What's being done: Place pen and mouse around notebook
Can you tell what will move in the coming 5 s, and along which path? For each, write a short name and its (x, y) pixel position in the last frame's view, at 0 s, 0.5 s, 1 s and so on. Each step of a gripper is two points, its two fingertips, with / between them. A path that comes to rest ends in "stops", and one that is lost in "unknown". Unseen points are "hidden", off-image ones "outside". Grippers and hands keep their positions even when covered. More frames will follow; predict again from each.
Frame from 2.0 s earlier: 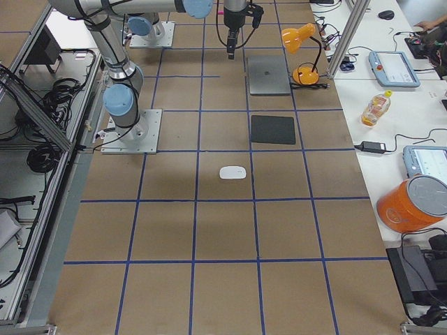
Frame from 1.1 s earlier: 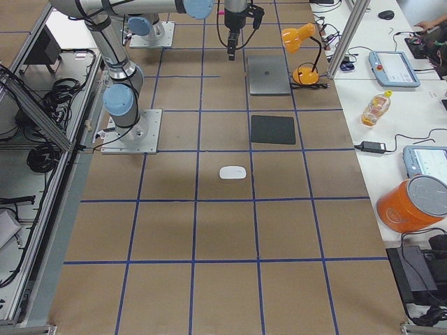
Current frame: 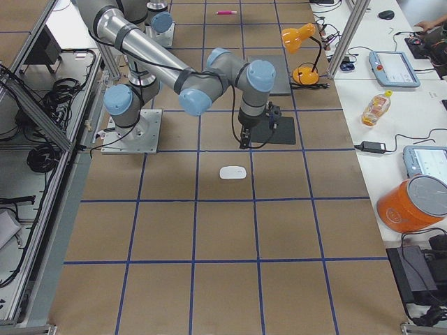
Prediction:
pink pen: (226, 13) (226, 13) (226, 13) (227, 14) (228, 15) (229, 26) (229, 46) (226, 59) (224, 72) (223, 76) (223, 76)
left gripper: outside (229, 13)/(229, 10) (228, 14)/(228, 12) (229, 15)/(229, 13) (230, 17)/(229, 15) (231, 27)/(229, 25) (231, 46)/(228, 44) (229, 58)/(225, 56) (227, 70)/(222, 68) (229, 59)/(224, 58) (232, 37)/(229, 35)
right gripper: (244, 149)/(244, 142) (242, 168)/(242, 161) (244, 176)/(244, 169) (243, 179)/(243, 171) (241, 181)/(241, 173) (239, 182)/(239, 173) stops

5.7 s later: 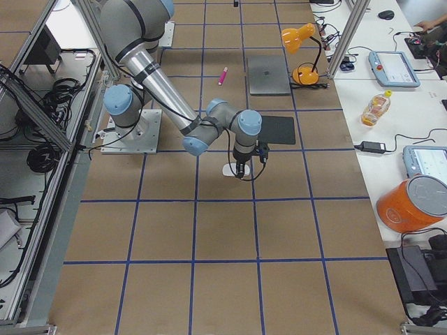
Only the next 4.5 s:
white computer mouse: (236, 170) (252, 153) (269, 137) (280, 126) stops
right gripper: (240, 177)/(240, 168) (256, 160)/(256, 152) (272, 143)/(272, 135) (283, 131)/(283, 123) (282, 129)/(282, 122) (281, 127)/(281, 120) (274, 119)/(274, 112) (256, 98)/(256, 92) (238, 77)/(238, 71) (232, 72)/(232, 66)

